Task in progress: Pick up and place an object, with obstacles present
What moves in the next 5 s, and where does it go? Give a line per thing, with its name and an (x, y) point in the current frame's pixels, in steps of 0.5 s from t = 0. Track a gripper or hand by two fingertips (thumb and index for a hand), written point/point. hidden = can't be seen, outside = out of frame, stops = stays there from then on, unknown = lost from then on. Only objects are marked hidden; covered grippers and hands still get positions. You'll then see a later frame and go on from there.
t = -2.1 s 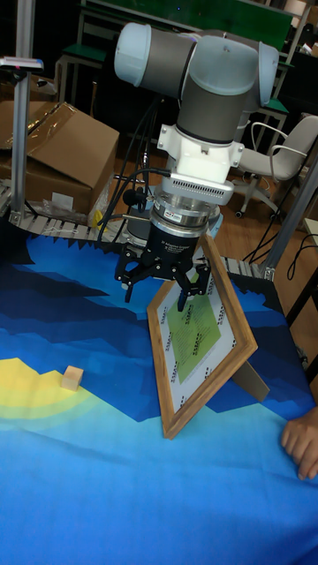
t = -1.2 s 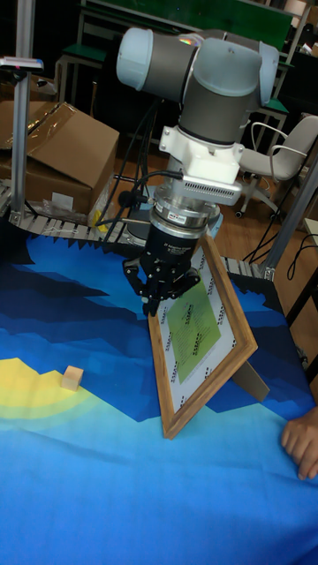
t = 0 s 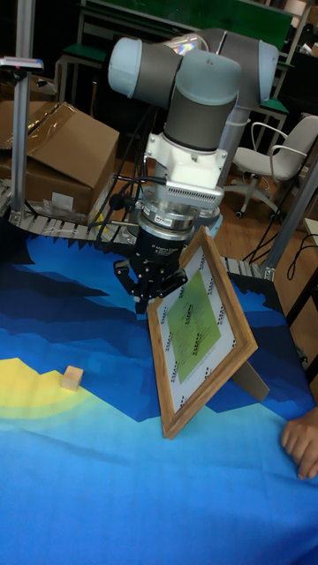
small wooden cube: (73, 378) (73, 378) (73, 378) (73, 378) (73, 378) (73, 378) (73, 378) (72, 378) (72, 378) (72, 378) (77, 342)
black two-finger gripper: (139, 312)/(143, 313) (122, 315)/(132, 316) (87, 330)/(108, 331) (63, 347)/(88, 348) (54, 358)/(83, 359) (57, 368)/(87, 370) (58, 374)/(88, 377) (59, 378)/(87, 381) (60, 380)/(84, 383) (61, 382)/(82, 384) (66, 346)/(88, 348)

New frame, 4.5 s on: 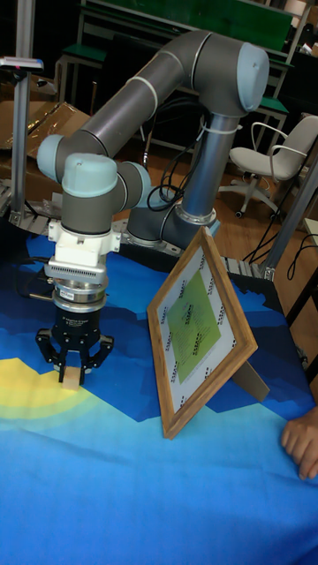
small wooden cube: (72, 378) (77, 342) (90, 331) (107, 321) (129, 303) (150, 285) (167, 282) (195, 268) (234, 239) (236, 268) (238, 292)
wooden picture frame: (199, 332) (199, 332) (199, 332) (197, 332) (193, 332) (188, 332) (179, 331) (146, 329) (99, 325) stops
black two-finger gripper: (61, 382)/(82, 384) (66, 346)/(88, 348) (78, 335)/(102, 337) (96, 325)/(120, 326) (118, 306)/(141, 308) (140, 287)/(163, 290) (157, 283)/(181, 286) (185, 268)/(209, 271) (223, 238)/(247, 241) (226, 268)/(250, 271) (229, 292)/(252, 294)
human hand: (316, 468)/(303, 477) (316, 468)/(303, 477) (283, 380)/(271, 371) (250, 305)/(239, 283) (230, 283)/(220, 264) (210, 261)/(201, 244) (195, 251)/(186, 236) (169, 248)/(161, 234) (135, 245)/(126, 231) (181, 289)/(172, 301) (218, 325)/(208, 357)

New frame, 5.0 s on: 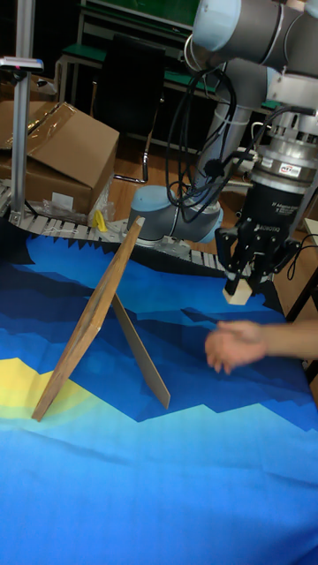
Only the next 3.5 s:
small wooden cube: (238, 292) (267, 351) (296, 411) (297, 420) (298, 429) (300, 436) (305, 439) (310, 442)
black two-finger gripper: (229, 292)/(252, 294) (227, 298)/(249, 299) (226, 303)/(245, 303) (203, 274)/(218, 275) (181, 246)/(190, 247) (163, 223)/(168, 224) (154, 225)/(159, 226) (145, 227)/(149, 228)
human hand: (218, 325)/(208, 357) (248, 366)/(240, 386) (278, 408)/(273, 414) (287, 415)/(281, 422) (297, 423)/(289, 429) (304, 429)/(295, 435) (310, 437)/(301, 445) (315, 445)/(307, 455)

